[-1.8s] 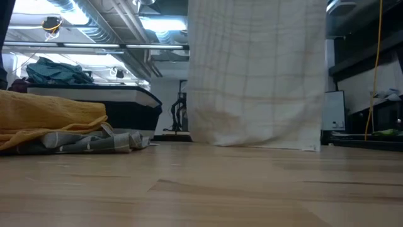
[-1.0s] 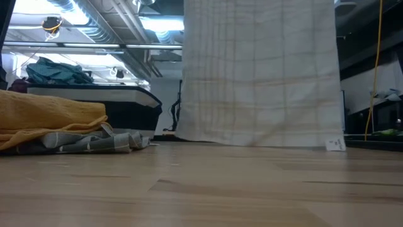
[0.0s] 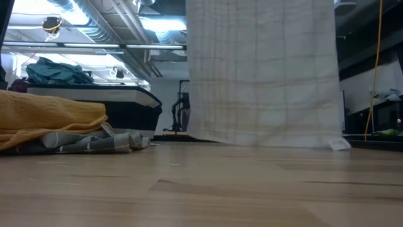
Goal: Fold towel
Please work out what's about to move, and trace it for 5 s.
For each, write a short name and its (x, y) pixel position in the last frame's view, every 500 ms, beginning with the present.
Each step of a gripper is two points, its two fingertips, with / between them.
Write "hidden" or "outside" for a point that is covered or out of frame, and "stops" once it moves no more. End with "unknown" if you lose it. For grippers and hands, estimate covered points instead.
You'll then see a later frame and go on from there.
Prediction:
white plaid towel: (264, 71) (251, 73) (272, 73) (276, 72) (265, 72) (253, 73) (255, 75) (259, 76) (240, 89) (216, 104) (201, 113)

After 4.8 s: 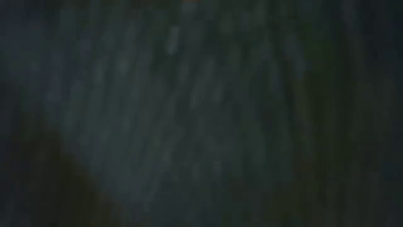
white plaid towel: (201, 113) (201, 113) (205, 116) (226, 122) (230, 124) (230, 126) (227, 129) (238, 124) (251, 124) (264, 126) (271, 127)
robot's left gripper: outside outside outside outside outside outside outside (190, 12)/(190, 12) (204, 43)/(204, 43) (212, 53)/(212, 53) (208, 60)/(208, 60)
robot's right gripper: outside outside outside outside outside outside (347, 27)/(347, 27) outside outside (380, 65)/(380, 65) (355, 60)/(355, 60)

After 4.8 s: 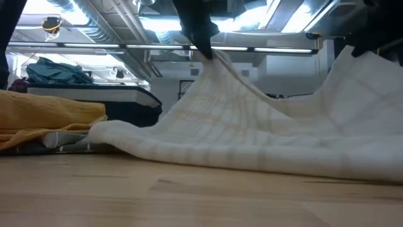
white plaid towel: (272, 127) (271, 126) (269, 124) (268, 123) (271, 120) (275, 118) (278, 116) (277, 120) (273, 124) (267, 128) (263, 130)
robot's left gripper: (210, 58)/(210, 58) (206, 64)/(206, 64) (204, 69)/(204, 69) (202, 69)/(202, 69) (198, 69)/(198, 69) (204, 63)/(204, 63) (194, 66)/(194, 66) (179, 69)/(179, 69) (159, 80)/(159, 80) (150, 95)/(150, 95) (140, 105)/(140, 105)
robot's right gripper: (356, 57)/(356, 57) (359, 65)/(360, 65) (367, 70)/(367, 70) (360, 67)/(361, 67) (367, 63)/(367, 63) (354, 52)/(354, 52) (364, 58)/(364, 58) (373, 68)/(373, 68) (392, 69)/(392, 69) outside outside

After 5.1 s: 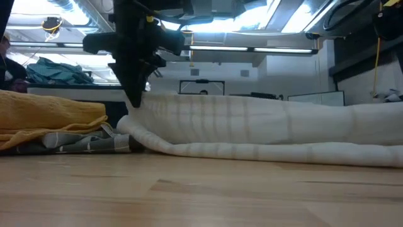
white plaid towel: (263, 130) (257, 139) (257, 140) (257, 140) (259, 140) (259, 139) (261, 143) stops
robot's left gripper: (138, 106)/(138, 106) (137, 105)/(131, 105) (131, 103)/(121, 103) (130, 99)/(118, 96) (203, 80)/(202, 80) (210, 99)/(210, 99) (204, 132)/(204, 132) (207, 134)/(207, 134) (207, 133)/(205, 135) (212, 129)/(208, 131) (228, 136)/(229, 136)
robot's right gripper: outside outside outside outside outside outside outside outside outside (396, 124)/(398, 126) (400, 114)/(402, 105)

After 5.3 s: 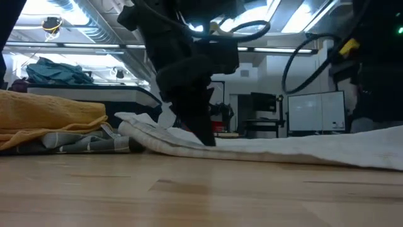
white plaid towel: (261, 146) (261, 147) (257, 150) (253, 152) (250, 153) (250, 154) (251, 154) (266, 157) (284, 170) (247, 177) (233, 177)
robot's left gripper: (212, 146)/(212, 146) (195, 144)/(195, 144) (199, 141)/(199, 141) (193, 144)/(193, 144) (183, 144)/(183, 144) (193, 134)/(193, 134) (183, 102)/(183, 101) (174, 149)/(174, 149) (211, 151)/(211, 151) (216, 144)/(216, 144) (228, 114)/(228, 114)
robot's right gripper: (378, 125)/(382, 117) outside (341, 128)/(350, 146) (318, 143)/(328, 148) (346, 155)/(355, 153) (355, 158)/(364, 158) (374, 162)/(382, 161) (378, 163)/(386, 164) outside (347, 133)/(365, 160) (322, 86)/(334, 115)

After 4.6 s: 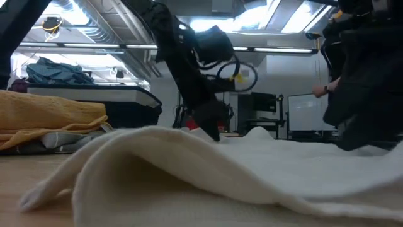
robot's left gripper: (218, 140)/(218, 140) (227, 108)/(227, 108) (189, 89)/(189, 89) (170, 85)/(164, 85) (159, 86)/(129, 88) (150, 129)/(99, 144) (188, 127)/(136, 148) (195, 127)/(144, 148) (188, 150)/(130, 171) (183, 167)/(123, 190) (170, 133)/(110, 149)
robot's right gripper: (325, 124)/(340, 149) (329, 66)/(338, 98) (376, 39)/(373, 79) outside outside outside outside outside outside outside outside

